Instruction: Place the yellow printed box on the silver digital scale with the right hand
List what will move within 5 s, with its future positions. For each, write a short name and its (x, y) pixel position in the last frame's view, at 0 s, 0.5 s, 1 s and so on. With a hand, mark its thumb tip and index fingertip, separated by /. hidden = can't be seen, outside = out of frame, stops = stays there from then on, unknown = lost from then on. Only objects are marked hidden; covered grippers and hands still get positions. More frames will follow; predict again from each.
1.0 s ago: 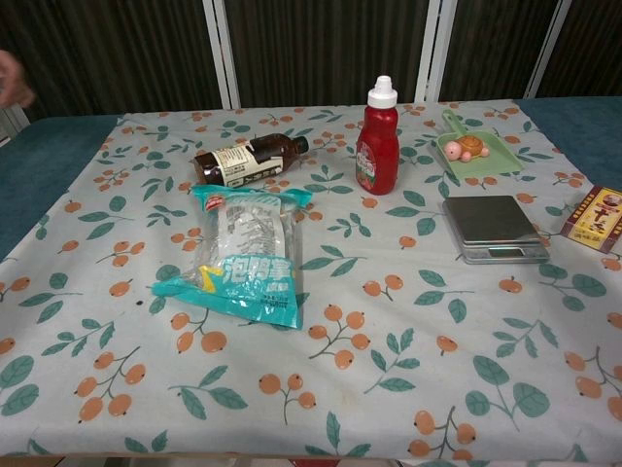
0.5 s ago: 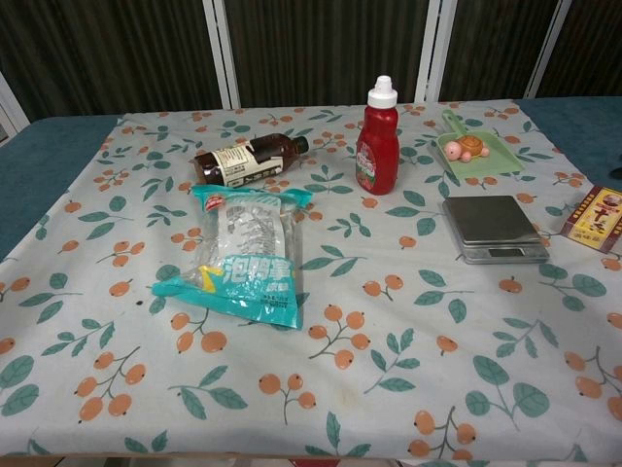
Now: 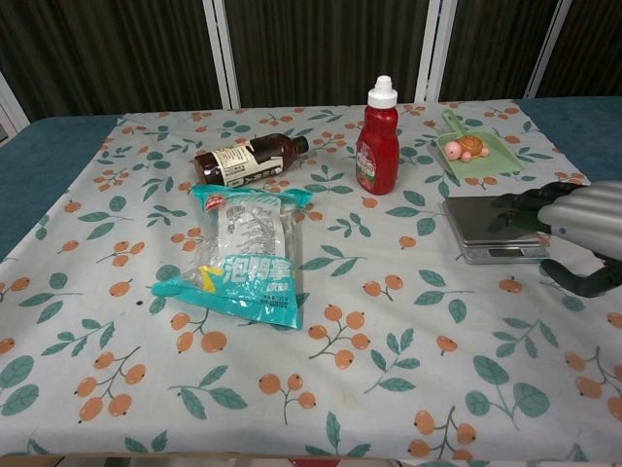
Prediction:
yellow printed box: (598, 218) (598, 218) (598, 218) (598, 218) (598, 218) (598, 218) (598, 218) (593, 217) (574, 206) (533, 179) (508, 201)
right robot hand: (544, 265)/(489, 229) (525, 278)/(478, 251) (517, 277)/(470, 248) (514, 278)/(466, 251) (514, 279)/(466, 252) (583, 267)/(522, 206) (618, 249)/(569, 182) (619, 233)/(577, 190) (600, 218)/(559, 184) (555, 194)/(516, 159) (533, 218)/(489, 177)

